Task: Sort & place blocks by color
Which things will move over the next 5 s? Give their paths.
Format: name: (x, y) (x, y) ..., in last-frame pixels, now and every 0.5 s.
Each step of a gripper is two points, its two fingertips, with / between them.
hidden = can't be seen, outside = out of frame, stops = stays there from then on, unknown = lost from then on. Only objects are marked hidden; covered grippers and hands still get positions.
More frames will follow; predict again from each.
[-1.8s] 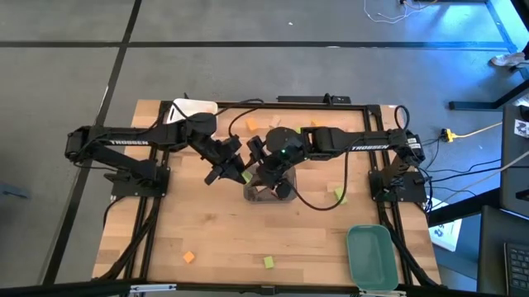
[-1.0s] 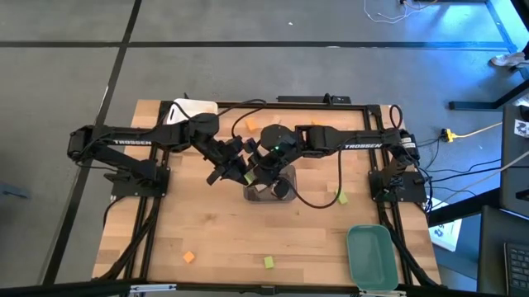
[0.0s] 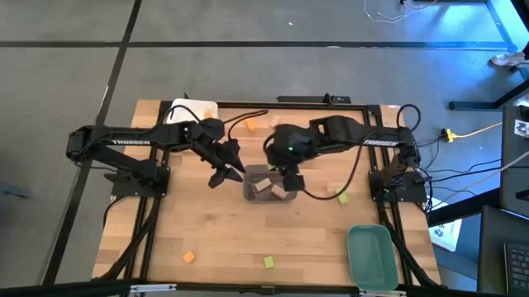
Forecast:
green cube: (272, 163) hidden (365, 243) hidden hidden (358, 247) stops
robot's left gripper: (246, 173)/(243, 181) (239, 161)/(237, 171) (233, 152)/(231, 163) stops
robot's right gripper: (272, 170)/(271, 161) (303, 199)/(305, 191) (348, 240)/(352, 233) (364, 254)/(367, 247) (360, 252)/(362, 245) (358, 254)/(361, 242) (341, 226)/(350, 216) (339, 201)/(349, 194) (338, 200)/(346, 192) (336, 198)/(344, 191) (336, 198)/(341, 194)

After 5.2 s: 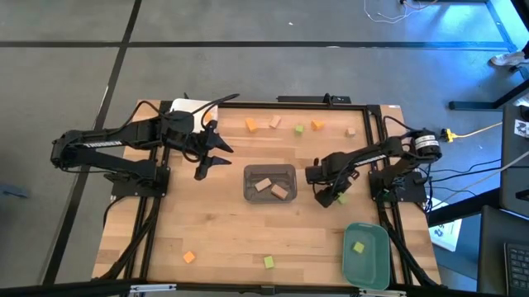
long green block: (341, 196) (330, 195) (348, 230) (359, 260) (356, 262) hidden hidden hidden (352, 262) stops
robot's left gripper: (234, 152)/(232, 162) (233, 154)/(231, 164) (233, 154)/(231, 164) (234, 152)/(231, 162) (234, 151)/(232, 162) (233, 151)/(232, 161) (233, 150)/(232, 160) (209, 175)/(208, 184) (188, 198)/(192, 204) (181, 225)/(184, 233) (186, 251)/(189, 260)
robot's right gripper: (335, 197)/(340, 193) (325, 198)/(330, 193) (349, 235)/(357, 233) (356, 263)/(364, 263) (351, 259)/(358, 258) (347, 262)/(359, 261) (339, 247)/(352, 245) (327, 215)/(338, 210) (310, 187)/(319, 179) (291, 182)/(292, 170) (292, 195)/(287, 183)

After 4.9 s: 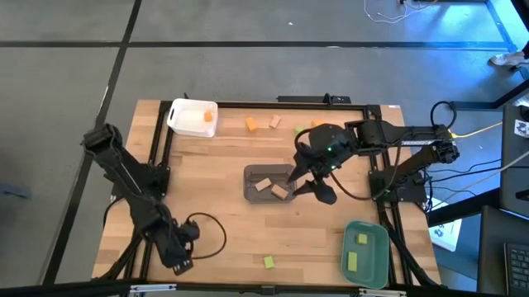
robot's left gripper: (185, 251)/(188, 260) (190, 252)/(193, 261) (190, 251)/(194, 259) (191, 250)/(195, 259) (191, 251)/(196, 259) (191, 253)/(193, 258) (189, 210)/(193, 214) (196, 149)/(202, 151) (202, 115)/(207, 118) (203, 118)/(207, 120) (202, 121)/(208, 123)
robot's right gripper: (293, 195)/(288, 183) (290, 194)/(285, 182) (290, 195)/(285, 182) (290, 195)/(285, 183) (290, 195)/(285, 183) (291, 195)/(285, 183) (289, 190)/(284, 178) (286, 173)/(281, 161) (280, 140)/(282, 128) (280, 135)/(283, 123) (280, 135)/(283, 123)

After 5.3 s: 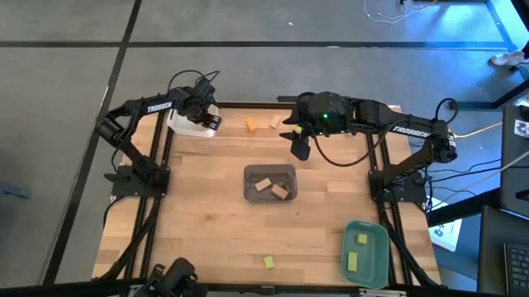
robot's left gripper: (203, 121)/(209, 124) (204, 122)/(209, 124) (208, 119)/(214, 122) (232, 98)/(236, 103) (239, 94)/(241, 101) (251, 90)/(250, 98) (254, 109)/(252, 117) (244, 118)/(243, 125) (241, 121)/(240, 127) (244, 125)/(243, 131) (243, 127)/(241, 133)
robot's right gripper: (280, 135)/(283, 123) (280, 135)/(283, 123) (280, 135)/(283, 123) (281, 119)/(288, 110) (283, 109)/(291, 101) (288, 95)/(296, 88) (287, 96)/(295, 89) (274, 110)/(280, 103) (291, 120)/(296, 112) (294, 127)/(299, 120) (297, 132)/(300, 125)

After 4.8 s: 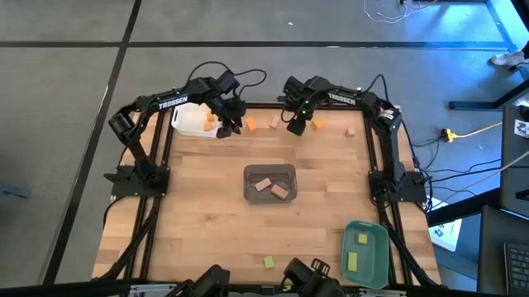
green cube: hidden hidden hidden hidden hidden hidden hidden (350, 221) (351, 231) (353, 246) (351, 245)
robot's right gripper: (297, 130)/(300, 123) (299, 133)/(302, 126) (297, 131)/(299, 124) (298, 134)/(301, 127) (301, 134)/(303, 129) (308, 150)/(310, 145) (309, 167)/(315, 163) (327, 203)/(335, 202) (345, 246)/(354, 247) (349, 248)/(357, 248) (346, 251)/(359, 251)

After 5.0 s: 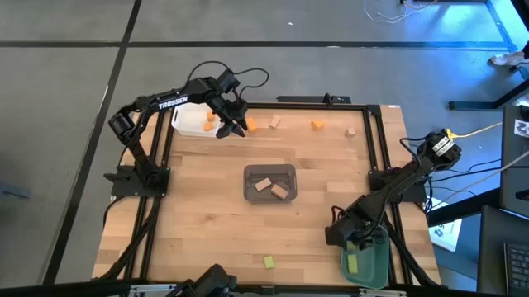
robot's left gripper: (248, 130)/(246, 135) (248, 130)/(246, 135) (248, 134)/(245, 140) (244, 158)/(240, 165) (235, 166)/(233, 175) (222, 167)/(220, 176) stops
robot's right gripper: (346, 250)/(359, 250) (329, 241)/(342, 240) (308, 229)/(316, 221) (306, 216)/(310, 204) (288, 214)/(295, 205) (267, 232)/(274, 227) (264, 234)/(271, 229) (269, 226)/(278, 224) (278, 234)/(288, 231) (269, 248)/(280, 245) (269, 263)/(279, 260)

